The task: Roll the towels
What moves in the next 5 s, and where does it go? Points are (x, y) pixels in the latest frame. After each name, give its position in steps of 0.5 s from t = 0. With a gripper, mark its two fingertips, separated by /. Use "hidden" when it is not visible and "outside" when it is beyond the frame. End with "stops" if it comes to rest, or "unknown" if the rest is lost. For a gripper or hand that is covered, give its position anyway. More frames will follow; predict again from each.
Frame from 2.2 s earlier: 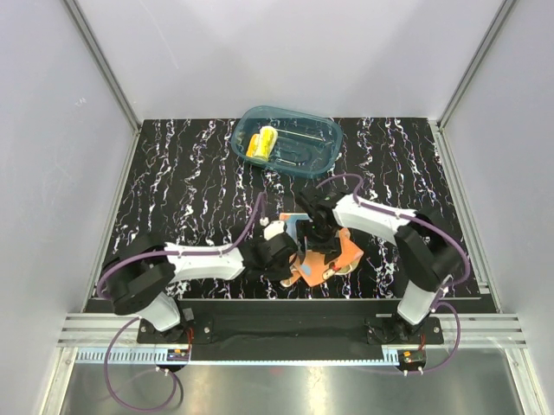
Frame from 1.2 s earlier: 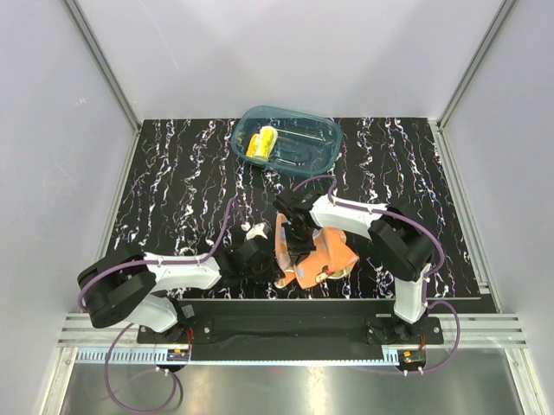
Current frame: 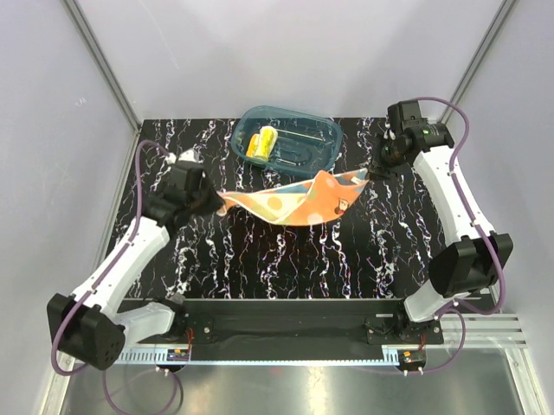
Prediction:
orange polka-dot towel: (297, 200) (283, 233) (283, 235) (283, 235) (284, 232) (287, 231) (288, 232) (290, 234) (288, 239) (292, 248) (293, 249)
robot's left gripper: (223, 201)/(223, 201) (211, 249)/(216, 247) (218, 257)/(220, 256) (220, 260)/(220, 259) (224, 255)/(224, 255) (224, 255)/(224, 255) (225, 254)/(225, 254) (225, 254)/(225, 254) (217, 262)/(224, 258) (217, 240)/(226, 236) (232, 232)/(239, 229)
robot's right gripper: (368, 178)/(368, 178) (366, 221)/(391, 234) (317, 210)/(339, 215) (307, 220)/(325, 221) (320, 225)/(323, 225) (327, 221)/(328, 221) (332, 225)/(336, 225) (341, 241)/(341, 241) (353, 273)/(363, 276) (350, 266)/(379, 279) (329, 254)/(357, 260)

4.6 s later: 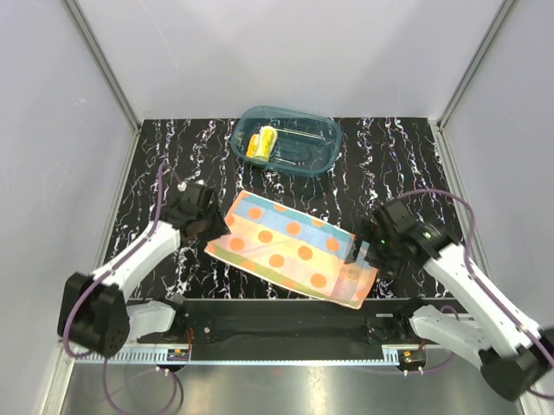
robot's left gripper: (220, 235)/(229, 231) (232, 235)/(239, 233) (230, 247)/(236, 244) (215, 255)/(223, 251) (205, 260)/(214, 254) (195, 275)/(204, 269) (194, 278)/(201, 272) (198, 272)/(198, 272) (202, 270)/(202, 270) stops
robot's right gripper: (347, 262)/(376, 274) (327, 251)/(355, 256) (316, 224)/(342, 227) (323, 209)/(349, 209) (341, 210)/(370, 214) (341, 228)/(370, 233) (339, 230)/(368, 235) (339, 233)/(367, 240) (353, 264)/(376, 278) (358, 274)/(370, 282) (364, 280)/(365, 281)

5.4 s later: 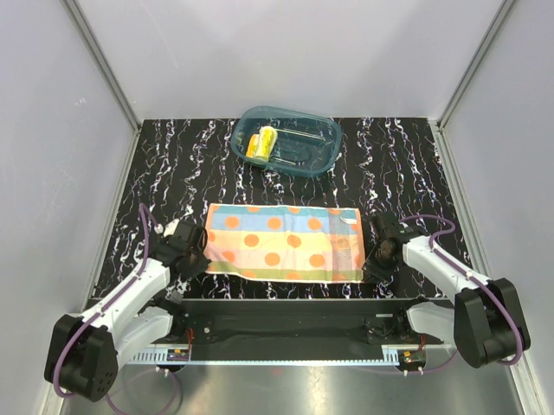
orange polka-dot towel: (285, 244) (286, 242) (287, 240) (287, 237) (287, 228) stops
robot's left gripper: (204, 267)/(204, 267) (206, 260)/(206, 260) (203, 260)/(203, 260) (203, 246)/(203, 246) (201, 225)/(201, 225) (207, 216)/(207, 216) (208, 214)/(208, 214) (200, 209)/(213, 204) (193, 204)/(205, 198) (213, 231)/(224, 226) (213, 236)/(223, 232)
robot's right gripper: (365, 280)/(365, 280) (367, 264)/(367, 264) (372, 261)/(372, 261) (372, 245)/(372, 245) (372, 218)/(372, 218) (369, 212)/(369, 212) (366, 211)/(366, 211) (359, 203)/(373, 211) (367, 195)/(367, 195) (359, 237)/(359, 237) (362, 235)/(369, 241)

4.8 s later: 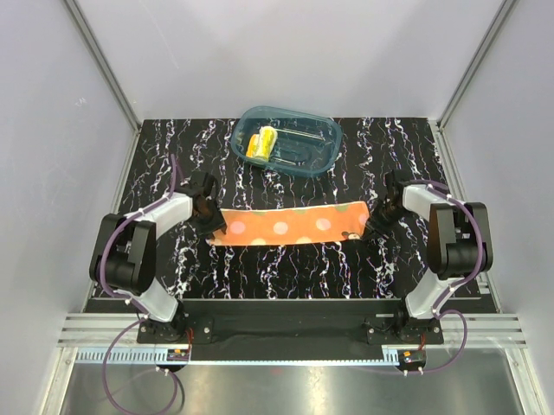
orange polka-dot towel: (289, 225) (289, 225) (289, 225) (289, 226) (289, 225) (286, 226) (286, 226) (286, 226) (286, 226) (297, 227) (317, 227)
robot's left gripper: (214, 237)/(224, 232) (206, 233)/(216, 228) (212, 233)/(221, 229) (214, 238)/(223, 234) (213, 237)/(222, 233) (207, 235)/(219, 230) (190, 216)/(206, 213) (189, 220)/(204, 217) stops
robot's right gripper: (363, 238)/(363, 238) (354, 223)/(365, 230) (301, 228)/(301, 228) (299, 240)/(299, 240) (331, 239)/(331, 239) (356, 215)/(370, 222) (360, 235)/(373, 244) (358, 230)/(368, 239) (360, 232)/(364, 237) (373, 237)/(373, 237) (399, 224)/(399, 224)

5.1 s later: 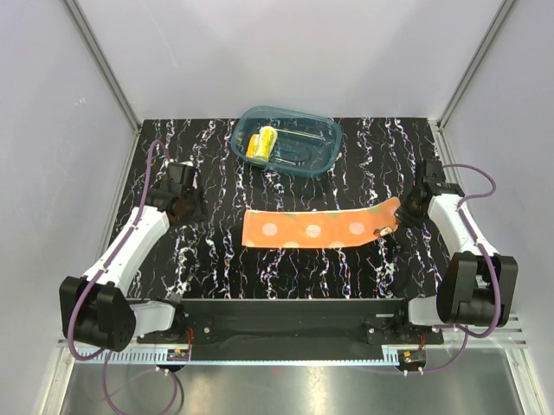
orange polka-dot towel: (320, 227) (310, 228) (301, 228) (294, 228) (287, 229) stops
robot's left gripper: (189, 220)/(204, 218) (189, 220)/(204, 218) (189, 220)/(204, 218) (189, 220)/(204, 217) (188, 220)/(204, 217) (188, 220)/(204, 217) (188, 220)/(203, 217) (187, 221)/(202, 218) (230, 217)/(245, 218) (249, 221)/(264, 222) (258, 224)/(267, 224)
robot's right gripper: (399, 223)/(399, 223) (379, 213)/(379, 213) (341, 205)/(341, 205) (303, 205)/(303, 205) (281, 216)/(281, 216) (270, 230)/(270, 230) (257, 239)/(259, 238) (252, 241)/(269, 236) (309, 211)/(326, 212) (325, 233)/(338, 235) (324, 237)/(337, 239)

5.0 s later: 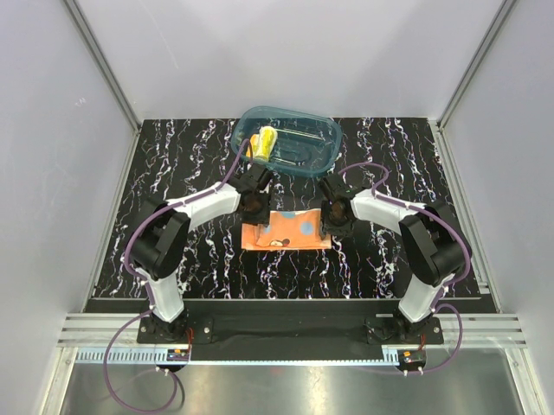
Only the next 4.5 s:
orange polka-dot towel: (287, 230) (287, 230) (287, 231) (284, 232) (282, 233) (279, 234) (275, 232) (272, 230) (269, 231) (266, 232)
robot's left gripper: (258, 224)/(267, 224) (261, 226)/(266, 226) (262, 229)/(262, 229) (253, 228)/(253, 228) (241, 233)/(254, 234) (256, 233)/(269, 233) (258, 243)/(269, 243) (245, 233)/(255, 233) (243, 223)/(253, 222) (253, 223)/(262, 222)
robot's right gripper: (324, 237)/(337, 239) (324, 238)/(336, 239) (324, 237)/(336, 239) (320, 237)/(335, 238) (315, 229)/(332, 231) (303, 213)/(303, 213) (315, 219)/(315, 219) (311, 223)/(313, 223) (308, 220)/(310, 220) (302, 256)/(302, 256)

